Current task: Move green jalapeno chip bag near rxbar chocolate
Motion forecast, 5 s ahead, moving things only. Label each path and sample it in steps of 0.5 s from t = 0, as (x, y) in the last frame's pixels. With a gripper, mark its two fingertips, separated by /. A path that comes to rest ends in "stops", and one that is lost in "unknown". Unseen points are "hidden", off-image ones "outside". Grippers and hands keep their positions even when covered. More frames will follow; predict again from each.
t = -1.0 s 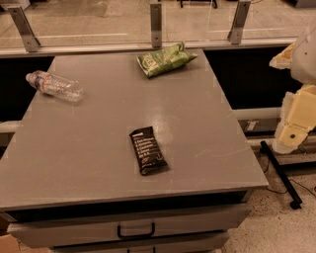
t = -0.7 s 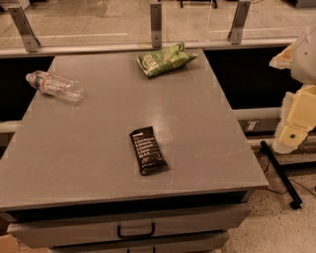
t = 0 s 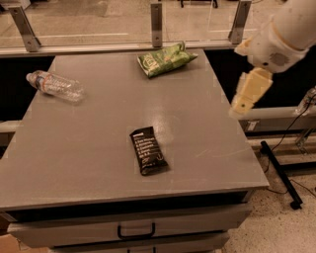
green jalapeno chip bag: (164, 60) (164, 60) (164, 60) (164, 61) (164, 60) (165, 59) (166, 58) (162, 67) (159, 87) (162, 101) (163, 105)
robot gripper with yellow fingers: (236, 50)/(234, 116) (202, 49)/(200, 97) (169, 47)/(167, 79) (166, 50)/(162, 75) (166, 51)/(163, 70) (169, 51)/(166, 64) (171, 51)/(170, 58) (172, 57)/(171, 66) (173, 74)/(173, 85) (173, 86)/(177, 104) (167, 88)/(180, 123)

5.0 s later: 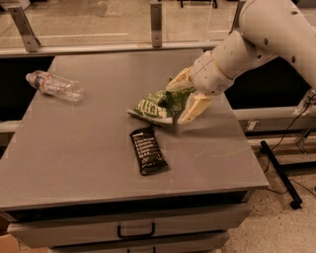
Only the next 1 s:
robot gripper with yellow fingers: (167, 88)/(180, 123) (172, 67)/(197, 127) (189, 52)/(210, 111)

